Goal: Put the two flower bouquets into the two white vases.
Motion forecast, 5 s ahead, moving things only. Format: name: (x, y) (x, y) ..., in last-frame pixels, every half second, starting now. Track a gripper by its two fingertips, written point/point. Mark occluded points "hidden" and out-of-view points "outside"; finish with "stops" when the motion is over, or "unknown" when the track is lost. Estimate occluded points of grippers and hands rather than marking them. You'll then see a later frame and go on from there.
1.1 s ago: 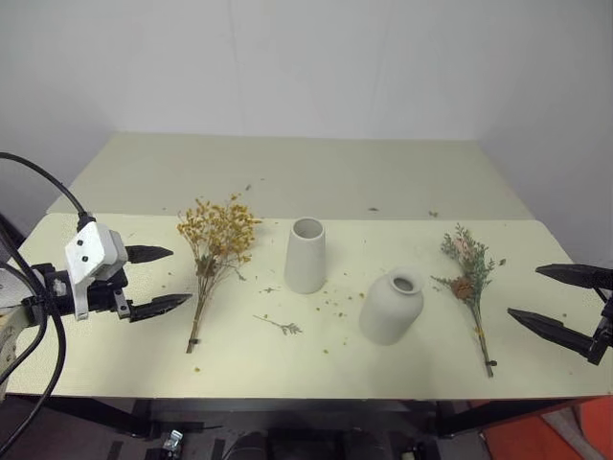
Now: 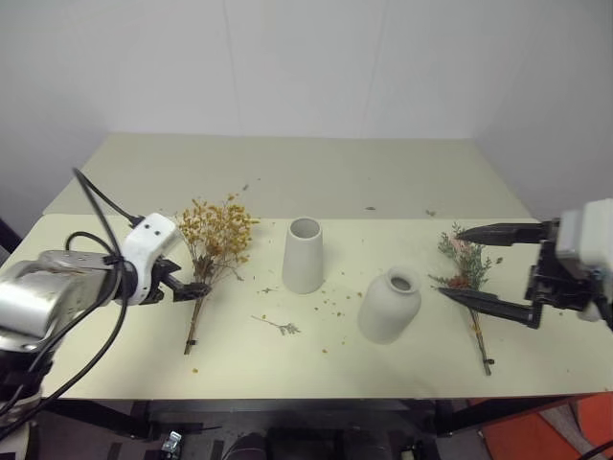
yellow flower bouquet: (214, 257) (216, 256) (226, 248) (220, 139) (246, 56) (290, 61) (307, 85) (303, 119) (293, 157) (292, 186) (302, 195)
left gripper: (182, 268)/(210, 288) (207, 270)/(228, 290) (217, 270)/(227, 281) (220, 176)/(226, 178) (266, 95)/(272, 97) (316, 103)/(320, 105) (331, 134)/(335, 137) (327, 160)/(332, 169) (319, 181)/(326, 201) (297, 191)/(309, 224) (269, 192)/(274, 234)
right gripper: (455, 237)/(437, 288) (426, 243)/(411, 292) (428, 245)/(411, 292) (432, 243)/(414, 290) (436, 244)/(412, 289) (447, 245)/(417, 288) (454, 244)/(422, 286) (456, 244)/(423, 286) (457, 245)/(424, 286) (463, 246)/(429, 286) (482, 254)/(448, 287)

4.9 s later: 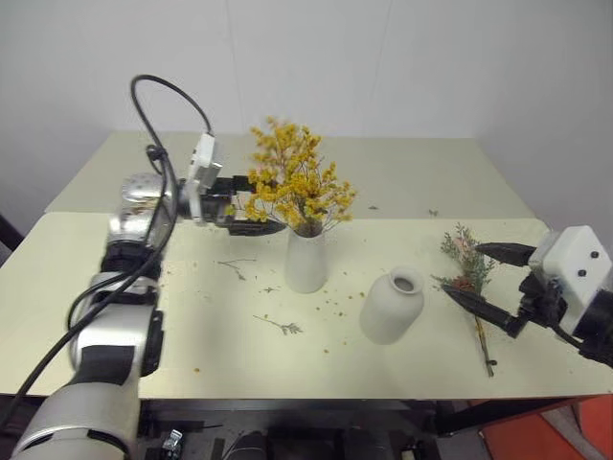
green bouquet with pine cone: (469, 286) (469, 286) (469, 286) (468, 286) (474, 261) (533, 137) (508, 127) (494, 161) (468, 173) (403, 218) (392, 228)
left gripper: (280, 186)/(286, 227) (224, 218)/(223, 264) (285, 249)/(281, 298) (302, 256)/(290, 308) (299, 254)/(288, 304) (298, 248)/(287, 297) (300, 248)/(289, 296) stops
right gripper: (474, 248)/(441, 286) (512, 275)/(478, 293) (495, 299)/(464, 311) (474, 299)/(449, 308) (471, 286)/(466, 288) (495, 190)/(488, 192) (459, 165)/(452, 168) (442, 205)/(435, 208) (446, 218)/(412, 222) (451, 230)/(408, 244) (513, 242)/(462, 257)

